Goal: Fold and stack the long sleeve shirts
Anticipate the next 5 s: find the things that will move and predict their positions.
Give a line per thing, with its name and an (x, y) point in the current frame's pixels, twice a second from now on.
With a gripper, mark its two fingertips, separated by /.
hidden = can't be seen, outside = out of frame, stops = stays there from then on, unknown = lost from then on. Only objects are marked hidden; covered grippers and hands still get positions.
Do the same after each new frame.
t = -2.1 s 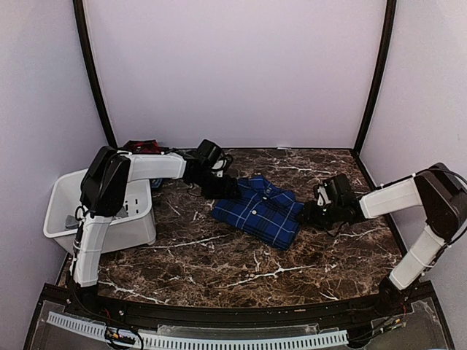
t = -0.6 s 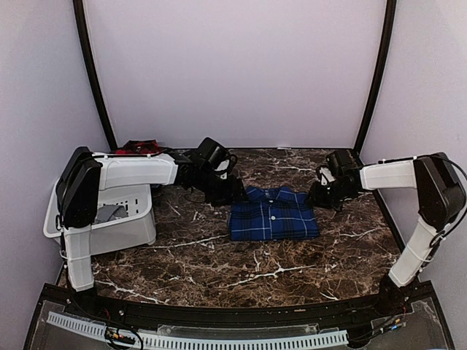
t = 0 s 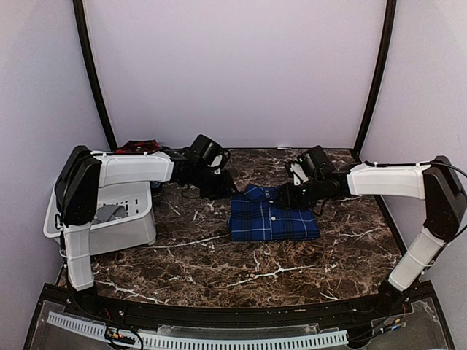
red and black plaid shirt: (136, 160) (136, 160) (136, 160) (136, 160) (136, 160) (136, 160) (136, 160) (136, 160) (136, 162) (137, 163) (147, 166)
light blue shirt: (137, 169) (137, 169) (137, 169) (137, 169) hidden (137, 169) (137, 169) (137, 169) (137, 169) (138, 170) (147, 172)
dark navy shirt: (137, 174) (137, 174) (137, 174) (137, 174) hidden (137, 174) (137, 174) (137, 174) (137, 174) (138, 174) (147, 177)
white laundry basket: (101, 212) (99, 212) (97, 212) (86, 216) (88, 222) (89, 224) (90, 223) (90, 220) (91, 216) stops
grey shirt: (97, 219) (96, 220) (94, 221) (82, 227) (86, 233) (86, 235) (86, 234) (87, 230) (88, 226) stops
robot's left gripper: (229, 196)/(237, 193) (212, 203)/(220, 201) (180, 211)/(190, 208) (158, 218)/(167, 213) (163, 199)/(178, 194) (185, 172)/(203, 171) (163, 173)/(181, 177) (151, 171)/(169, 180) (150, 179)/(162, 187) (156, 182)/(157, 183) (169, 180)/(170, 181)
robot's right gripper: (276, 202)/(287, 203) (273, 222)/(283, 223) (285, 219)/(296, 220) (287, 217)/(298, 219) (283, 204)/(295, 206) (280, 198)/(293, 199) (278, 196)/(292, 198) (276, 198)/(289, 200) (274, 201)/(287, 202) stops

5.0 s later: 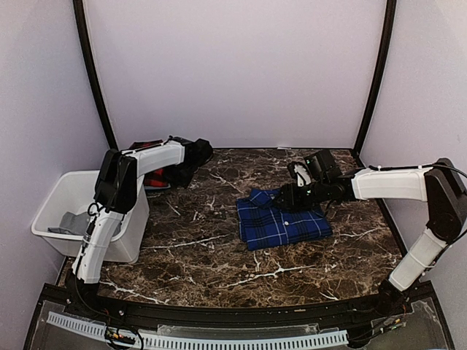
blue plaid shirt: (282, 217) (282, 217) (282, 217) (282, 217) (282, 217) (282, 217) (282, 217) (283, 217) (287, 216) (297, 212) (289, 191)
red and black plaid shirt: (146, 166) (168, 170) (188, 173) (199, 174) (205, 174) stops
light blue shirt: (146, 172) (168, 176) (188, 179) (199, 180) (205, 181) stops
dark navy shirt: (146, 176) (168, 181) (188, 184) (199, 185) (205, 185) stops
robot's left gripper: (169, 180)/(170, 181) (193, 186)/(194, 187) (221, 190)/(222, 190) (239, 189)/(240, 189) (239, 182)/(257, 182) (229, 200)/(248, 194) (234, 220)/(252, 213) (240, 229)/(254, 223) (255, 229)/(257, 228) (272, 217)/(273, 216) (264, 197)/(266, 197)
robot's right gripper: (274, 202)/(287, 204) (275, 203)/(288, 205) (278, 203)/(291, 204) (283, 205)/(297, 206) (302, 204)/(316, 206) (312, 207)/(326, 210) (310, 212)/(323, 215) (307, 211)/(318, 214) (310, 216)/(312, 216) (318, 209)/(318, 209) (308, 184)/(308, 184)

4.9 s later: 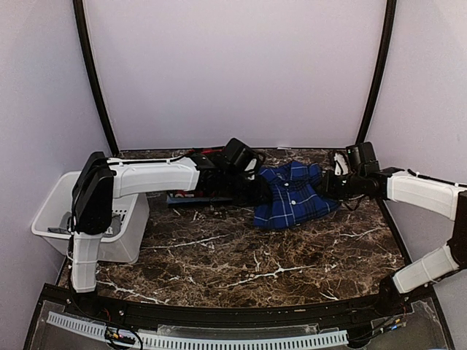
blue plaid shirt: (295, 195) (242, 161) (211, 160) (205, 167) (201, 170) stops
robot's left gripper: (268, 201)/(270, 201) (218, 162)/(220, 162) (187, 163)/(188, 162) (176, 171)/(178, 171) (167, 175)/(174, 172) (155, 160)/(166, 157) (162, 154)/(173, 152) (180, 178)/(193, 175) (156, 164)/(176, 156) (168, 168)/(190, 161) (179, 206)/(203, 201)
robot's right gripper: (313, 188)/(313, 189) (265, 161)/(265, 162) (234, 160)/(235, 160) (227, 163)/(227, 163) (229, 172)/(231, 173) (236, 167)/(243, 171) (231, 176)/(237, 178) (237, 195)/(244, 197) (239, 179)/(255, 182) (246, 180)/(263, 182) (256, 180)/(275, 182)

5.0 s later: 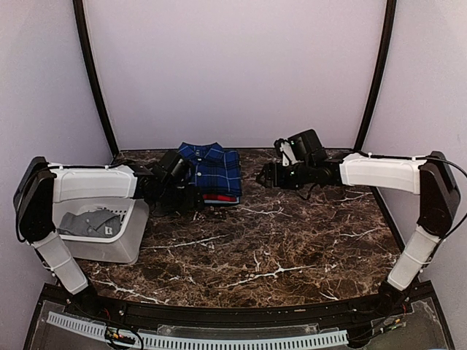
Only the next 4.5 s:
blue plaid shirt: (201, 171) (201, 171) (199, 154) (199, 149) stops
red and black plaid shirt: (201, 177) (201, 177) (199, 164) (198, 158) stops
light blue shirt: (201, 183) (201, 183) (199, 169) (198, 164) stops
dark navy shirt: (201, 187) (201, 187) (199, 173) (198, 168) stops
robot's left gripper: (180, 208)/(203, 203) (191, 210)/(210, 206) (191, 190)/(208, 186) (191, 181)/(207, 177) (187, 180)/(205, 177) (193, 164)/(218, 161) (199, 160)/(224, 156) (188, 150)/(212, 146) (186, 148)/(209, 144) (184, 147)/(207, 143)
robot's right gripper: (257, 180)/(276, 182) (270, 181)/(288, 184) (276, 180)/(294, 183) (278, 182)/(296, 184) (278, 183)/(297, 185) (276, 182)/(300, 185) (286, 156)/(311, 161) (303, 141)/(327, 148) (307, 141)/(331, 148) (304, 146)/(329, 153)

